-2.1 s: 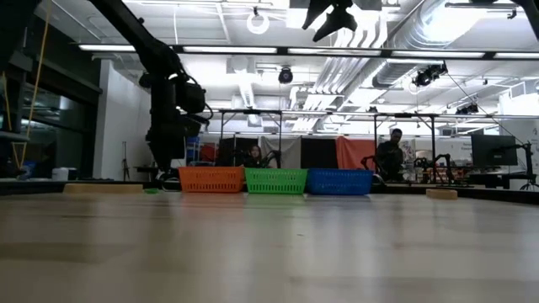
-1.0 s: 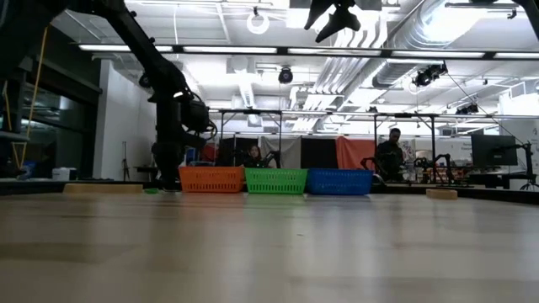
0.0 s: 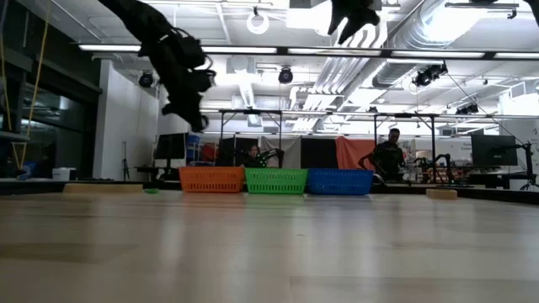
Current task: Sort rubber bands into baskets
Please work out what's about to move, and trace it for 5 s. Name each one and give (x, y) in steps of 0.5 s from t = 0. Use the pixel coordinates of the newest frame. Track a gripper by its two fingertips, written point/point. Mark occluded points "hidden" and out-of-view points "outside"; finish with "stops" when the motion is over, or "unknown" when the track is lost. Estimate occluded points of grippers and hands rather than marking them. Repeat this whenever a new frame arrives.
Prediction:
black rubber band: (200, 124) (213, 153) hidden hidden hidden hidden hidden hidden hidden hidden hidden
robot's left gripper: (205, 130)/(205, 130) (213, 149)/(215, 149) (211, 144)/(221, 140) (224, 52)/(224, 51) (227, 39)/(227, 39) (227, 40)/(227, 39) (227, 40)/(227, 39) (227, 40)/(227, 40) (233, 8)/(233, 8) outside outside
robot's right gripper: (329, 36)/(339, 44) (348, 25)/(357, 33) (349, 27)/(358, 36) (461, 96)/(463, 100) outside outside outside outside outside (250, 111)/(250, 112) (221, 139)/(221, 139)

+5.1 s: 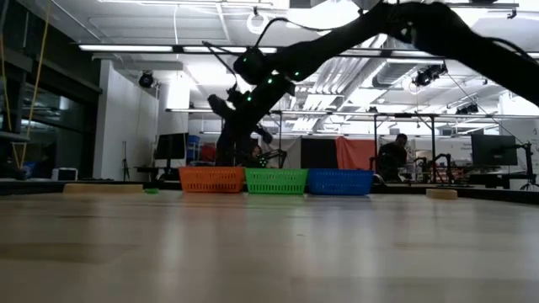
black rubber band: hidden hidden hidden hidden hidden hidden hidden hidden hidden (406, 153) (274, 155)
robot's right gripper: (219, 145)/(219, 145) (220, 150)/(233, 158) (268, 145)/(276, 156) (466, 120)/(462, 142) outside outside outside outside outside (299, 139)/(299, 139) (225, 131)/(225, 131)

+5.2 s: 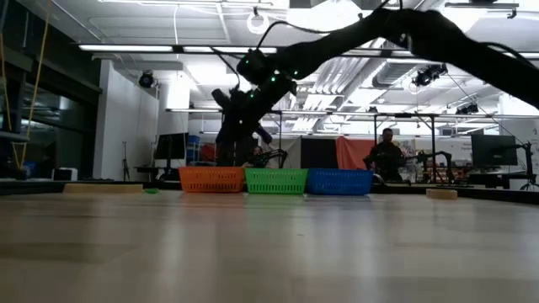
green rubber band: (152, 191) (152, 191) (152, 191) (152, 191) (152, 191) (152, 191) (142, 192) (134, 193) (133, 194) (146, 187) (177, 170)
robot's left gripper: outside outside (213, 92)/(214, 91) (159, 160)/(173, 160) (151, 187)/(163, 189) (154, 192)/(161, 194) (158, 195)/(161, 195) (168, 188)/(168, 188) (161, 167)/(161, 167) (146, 186)/(142, 186) (141, 199)/(138, 200)
robot's right gripper: (218, 141)/(221, 143) (241, 124)/(254, 133) (294, 93)/(306, 99) (337, 100)/(353, 111) (331, 94)/(347, 107) (329, 92)/(345, 106) stops

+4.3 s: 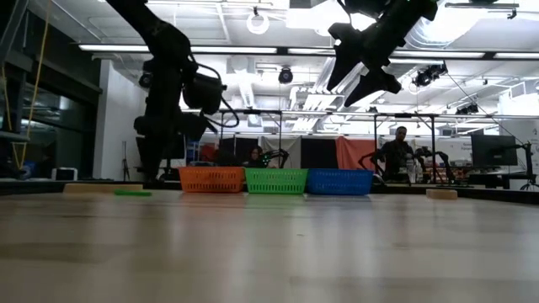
green rubber band: (133, 194) (165, 176) (196, 159) (236, 144) (306, 136) (322, 150) hidden hidden hidden hidden hidden
robot's left gripper: (151, 179)/(150, 179) (144, 197)/(139, 198) (145, 195)/(145, 195) (243, 116)/(243, 116) (311, 116)/(311, 116) (327, 138)/(327, 138) (318, 138)/(328, 135) (273, 111)/(278, 108) (250, 71)/(250, 71) stops
robot's right gripper: (329, 91)/(344, 106) (328, 91)/(344, 106) (329, 92)/(345, 106) (316, 71)/(329, 89) (326, 8)/(334, 31) (325, 11)/(334, 33) (325, 11)/(334, 33) (351, 51)/(362, 72) outside outside outside

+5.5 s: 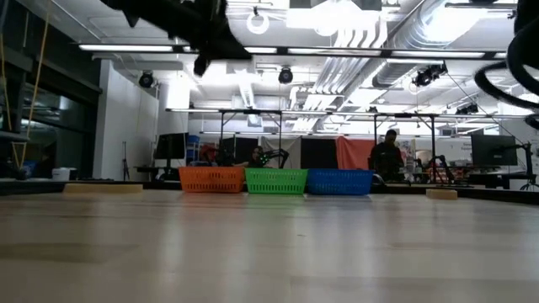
robot's left gripper: (252, 55)/(252, 55) outside (234, 4)/(234, 4) stops
robot's right gripper: outside (455, 139)/(455, 139) outside outside outside outside outside (345, 126)/(345, 126) (335, 152)/(336, 153) (328, 137)/(341, 148) (495, 91)/(516, 111)

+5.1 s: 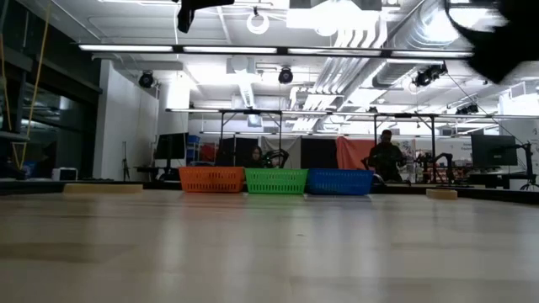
green rubber band: hidden hidden hidden hidden hidden hidden (336, 147) (333, 160) hidden hidden hidden
robot's left gripper: (234, 1)/(234, 1) (234, 2)/(234, 2) (233, 3)/(233, 3) (233, 3)/(233, 3) (233, 5)/(233, 5) (233, 5)/(233, 5) (233, 2)/(233, 2) (232, 4)/(232, 4) (230, 11)/(230, 11) (146, 135)/(146, 135) (132, 172)/(132, 172)
robot's right gripper: outside outside outside outside outside (402, 114)/(402, 114) (339, 126)/(339, 126) (334, 157)/(335, 157) (328, 144)/(342, 152) (326, 113)/(339, 124) (321, 111)/(333, 122)

